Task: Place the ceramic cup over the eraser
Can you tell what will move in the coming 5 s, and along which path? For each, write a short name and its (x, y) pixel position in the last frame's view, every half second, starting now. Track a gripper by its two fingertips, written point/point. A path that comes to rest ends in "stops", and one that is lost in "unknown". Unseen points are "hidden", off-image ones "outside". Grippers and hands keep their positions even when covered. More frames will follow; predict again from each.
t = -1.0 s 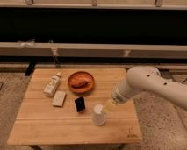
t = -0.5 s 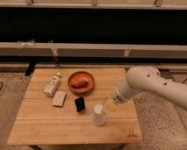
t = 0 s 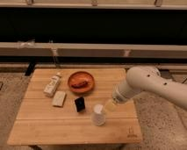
white ceramic cup: (99, 115) (99, 115) (99, 115) (99, 115) (99, 115) (99, 115) (100, 114) (99, 106) (95, 97) (89, 93) (82, 94)
robot's right gripper: (102, 111)/(110, 93) (101, 111)/(110, 93) (101, 111)/(110, 93) (100, 112)/(108, 94) (93, 117)/(100, 99) (93, 116)/(98, 102) (97, 110)/(98, 107) (98, 101)/(98, 100) (94, 91)/(94, 90) (85, 87)/(86, 86) (79, 89)/(80, 88)

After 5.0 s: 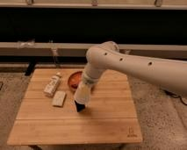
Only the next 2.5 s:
white ceramic cup: (82, 94) (80, 100) (78, 104) (79, 105) (80, 106) (80, 107)
robot's right gripper: (79, 89)/(80, 88) (76, 98)/(77, 90) (73, 108)/(75, 89) (71, 113)/(73, 94) (73, 113)/(74, 93) (81, 104)/(82, 84)

